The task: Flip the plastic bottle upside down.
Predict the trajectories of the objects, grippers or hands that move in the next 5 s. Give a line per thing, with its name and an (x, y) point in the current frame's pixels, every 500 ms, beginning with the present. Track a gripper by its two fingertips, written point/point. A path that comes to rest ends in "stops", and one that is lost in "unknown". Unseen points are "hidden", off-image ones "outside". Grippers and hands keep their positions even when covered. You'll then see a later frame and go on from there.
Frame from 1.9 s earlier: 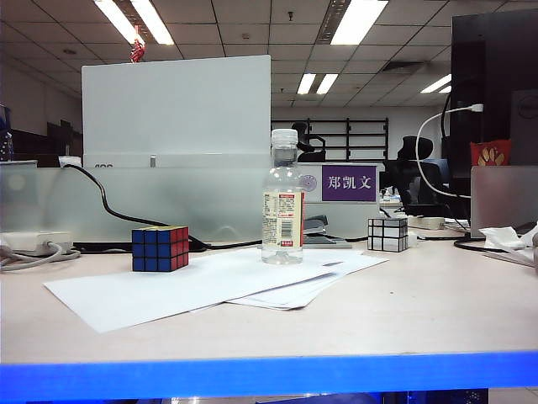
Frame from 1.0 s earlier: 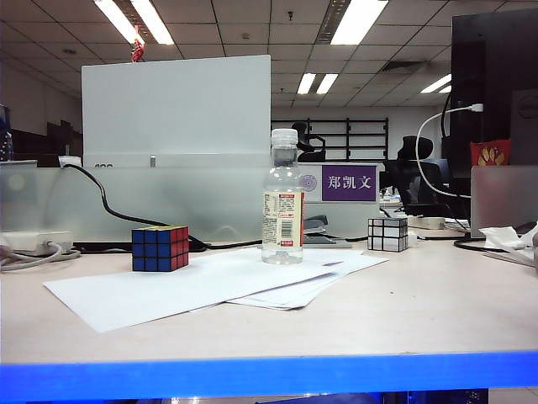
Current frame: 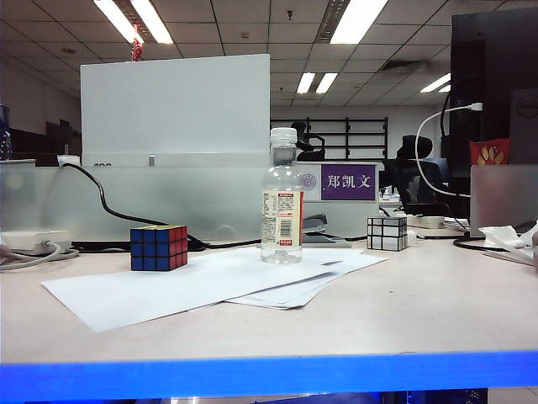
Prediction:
clear plastic bottle: (283, 198) (283, 198) (283, 198) (283, 198) (283, 198) (283, 198) (283, 198) (288, 197) (279, 196) (255, 78) hidden
robot's right gripper: outside (310, 66)/(353, 88) (282, 109)/(319, 123) (253, 135)/(294, 141) (263, 144)/(307, 145) (257, 154)/(300, 155) (260, 151)/(303, 153) (272, 157)/(292, 159) (269, 154)/(287, 158) (260, 17)/(276, 30) outside

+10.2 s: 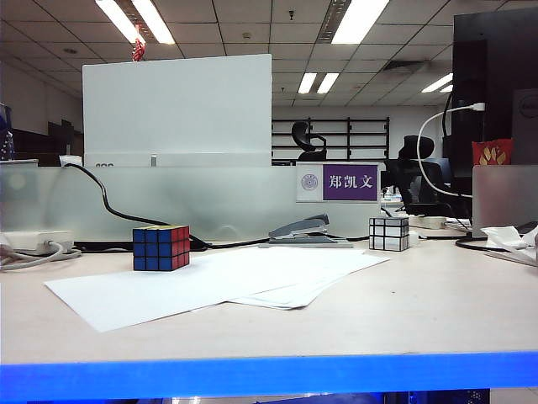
clear plastic bottle: hidden hidden (113, 3) (182, 11) (189, 8) (196, 12) (209, 50) (230, 119) (249, 175) (255, 187) (260, 192)
robot's left gripper: outside outside outside outside outside outside (214, 31)/(224, 15) (255, 117)/(265, 111) (260, 140)/(271, 139) (265, 137)/(276, 136) (271, 146)/(282, 145)
robot's right gripper: outside outside outside outside outside (406, 6)/(408, 8) (378, 42)/(380, 42) (375, 59)/(378, 60) (354, 103)/(356, 104) (346, 108)/(348, 108) (346, 107)/(348, 108)

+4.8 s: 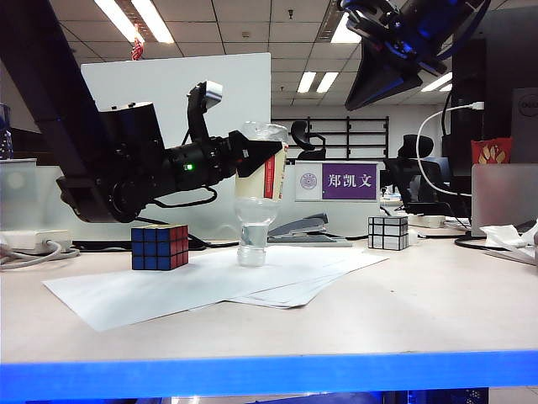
clear plastic bottle: (260, 192) (260, 192) (262, 191) (264, 191) (266, 189) (269, 192) stops
robot's left gripper: (271, 145)/(281, 143) (271, 147)/(282, 145) (274, 141)/(286, 140) (273, 138)/(289, 136) (272, 119)/(288, 116) (273, 129)/(290, 123) (268, 112)/(289, 106) (261, 2)/outside outside outside outside
robot's right gripper: (346, 107)/(348, 108) (345, 106)/(347, 107) (342, 104)/(344, 105) (342, 104)/(344, 105) (340, 93)/(342, 94) (340, 93)/(342, 94) (340, 93)/(342, 94) (338, 47)/(340, 49) outside outside outside

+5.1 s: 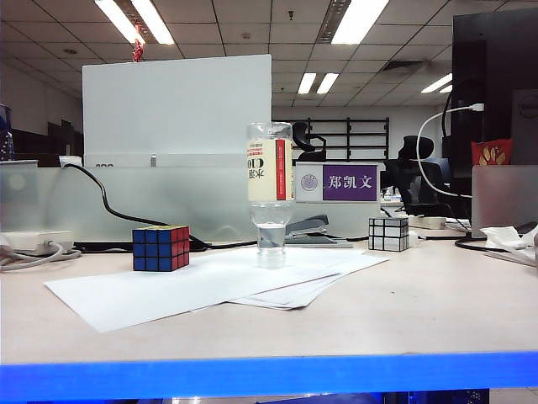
robot's right gripper: outside outside (522, 18)/(525, 19) stops

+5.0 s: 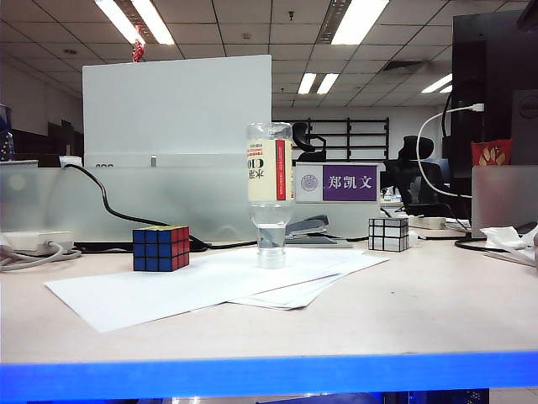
robot's right gripper: (523, 20)/(527, 21) (523, 20)/(527, 21) outside outside outside outside outside outside outside stops

